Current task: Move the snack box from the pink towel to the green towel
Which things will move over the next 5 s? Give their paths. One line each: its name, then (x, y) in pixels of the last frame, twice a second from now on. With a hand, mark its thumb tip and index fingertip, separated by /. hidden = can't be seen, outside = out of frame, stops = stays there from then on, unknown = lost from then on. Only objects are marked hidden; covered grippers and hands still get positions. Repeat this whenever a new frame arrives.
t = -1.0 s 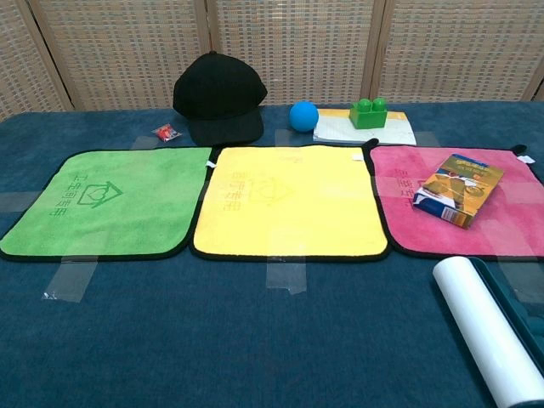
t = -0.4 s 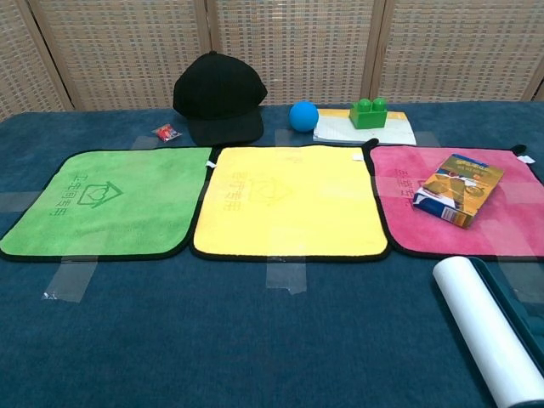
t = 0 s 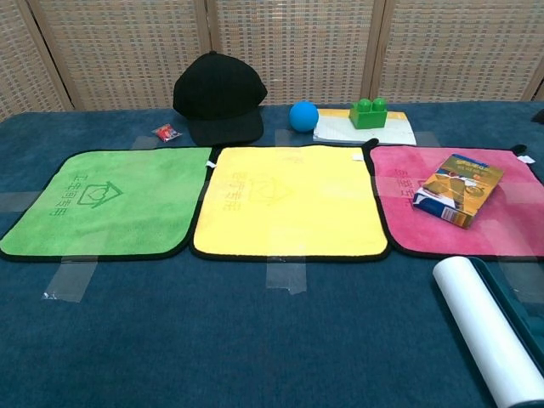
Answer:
orange and blue snack box: (458, 190) (458, 190) (456, 191) (417, 194) (374, 194) (351, 188) (329, 182) (314, 177) stops
right robot hand: (542, 153)/(531, 120) (525, 167)/(491, 135) (501, 189)/(470, 155) (455, 192)/(424, 157) (411, 192)/(381, 157) (386, 188)/(354, 156) (351, 189)/(316, 159) (322, 190)/(287, 159) (341, 127)/(303, 101) (473, 129)/(441, 46) outside

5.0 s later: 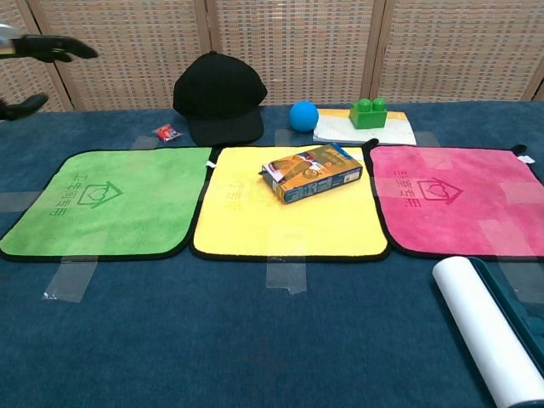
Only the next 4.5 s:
orange and blue snack box: (312, 173) (312, 173) (312, 173) (312, 173) (308, 176) (278, 178) (227, 185) (183, 192) (159, 204) (152, 208)
left robot hand: (47, 97)/(97, 55) (199, 75)/(248, 78) (294, 110)/(325, 121) (338, 137)/(362, 151) (339, 157)/(359, 167) (305, 156)/(325, 168) (251, 158)/(273, 171) (204, 163)/(230, 177) (144, 160)/(173, 177) (109, 128)/(144, 147)

